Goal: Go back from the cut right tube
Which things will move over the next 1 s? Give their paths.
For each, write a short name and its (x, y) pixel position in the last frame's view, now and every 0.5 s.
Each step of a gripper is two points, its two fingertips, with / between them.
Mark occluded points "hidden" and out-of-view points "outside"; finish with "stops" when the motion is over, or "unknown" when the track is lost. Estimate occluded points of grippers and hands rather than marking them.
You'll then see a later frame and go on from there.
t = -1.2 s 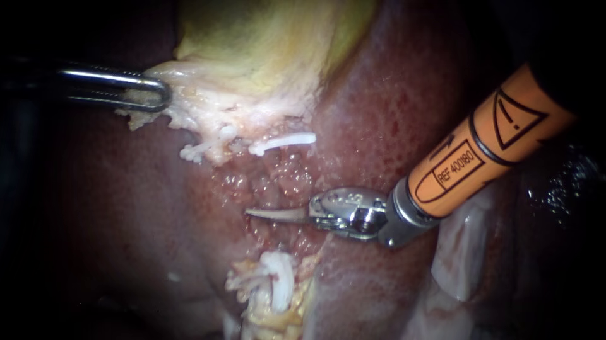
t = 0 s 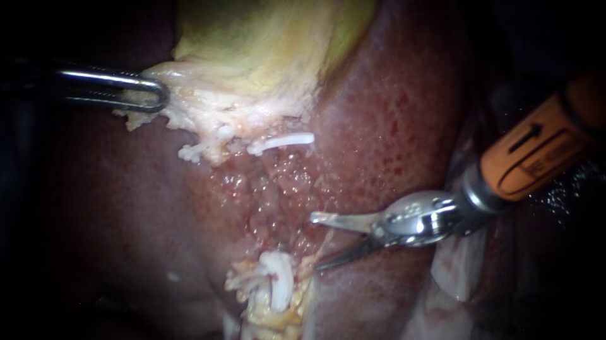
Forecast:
yellow-green gallbladder: (259, 64) (261, 66) (272, 72)
left gripper: (169, 93) (172, 96) (199, 117)
right gripper: (311, 217)/(315, 269) (384, 172)/(383, 226) (396, 163)/(396, 217)

